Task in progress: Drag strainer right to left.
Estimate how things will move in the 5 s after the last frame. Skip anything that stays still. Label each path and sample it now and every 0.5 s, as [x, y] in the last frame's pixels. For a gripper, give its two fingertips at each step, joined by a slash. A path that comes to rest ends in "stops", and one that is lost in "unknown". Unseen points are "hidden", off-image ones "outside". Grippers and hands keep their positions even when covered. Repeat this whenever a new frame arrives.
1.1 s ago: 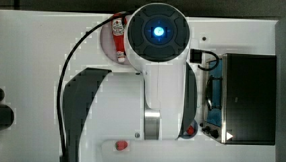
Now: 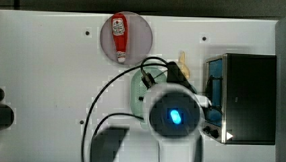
green oval strainer: [149, 95] [149, 95] [149, 95] [148, 95] [142, 93] [128, 94] [111, 98] [100, 94] [87, 88] [78, 87] [71, 90]
gripper: [165, 108]/[149, 85] [153, 114]/[144, 95] [148, 102]/[145, 84] [138, 104]/[137, 87] [127, 104]/[126, 85] [112, 103]/[112, 85] [96, 109]/[96, 91] [84, 101]/[85, 83] [73, 93]/[74, 75] [64, 96]/[66, 78] [55, 98]/[57, 80]

